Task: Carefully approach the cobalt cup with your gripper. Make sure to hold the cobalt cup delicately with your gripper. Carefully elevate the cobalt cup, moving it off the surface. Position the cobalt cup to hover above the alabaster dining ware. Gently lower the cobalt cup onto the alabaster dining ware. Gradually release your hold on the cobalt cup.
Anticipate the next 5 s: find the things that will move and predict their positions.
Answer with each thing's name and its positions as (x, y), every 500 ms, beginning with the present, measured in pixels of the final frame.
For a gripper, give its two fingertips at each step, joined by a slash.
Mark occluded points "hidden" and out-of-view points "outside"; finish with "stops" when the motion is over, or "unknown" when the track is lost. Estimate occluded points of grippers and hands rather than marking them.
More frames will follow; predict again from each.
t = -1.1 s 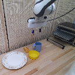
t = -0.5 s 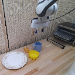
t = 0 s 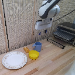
blue cup: (38, 47) (38, 47) (38, 47) (38, 47) (38, 47) (38, 47) (38, 44) (37, 37) (34, 30) (26, 30) (22, 37)
gripper: (45, 33)/(40, 34) (46, 36)/(41, 38) (46, 40)/(41, 42) (46, 43)/(42, 44) (46, 45)/(42, 46) (44, 46)/(42, 47) (41, 45)/(41, 46) (41, 37)/(40, 37) (38, 30)/(37, 30) (31, 28)/(31, 28) (23, 40)/(23, 40)

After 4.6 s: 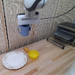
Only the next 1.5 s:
blue cup: (25, 30) (21, 39) (18, 47) (15, 55)
gripper: (29, 30)/(29, 30) (22, 43)/(22, 43) (19, 52)/(19, 52) (18, 54)/(18, 54)

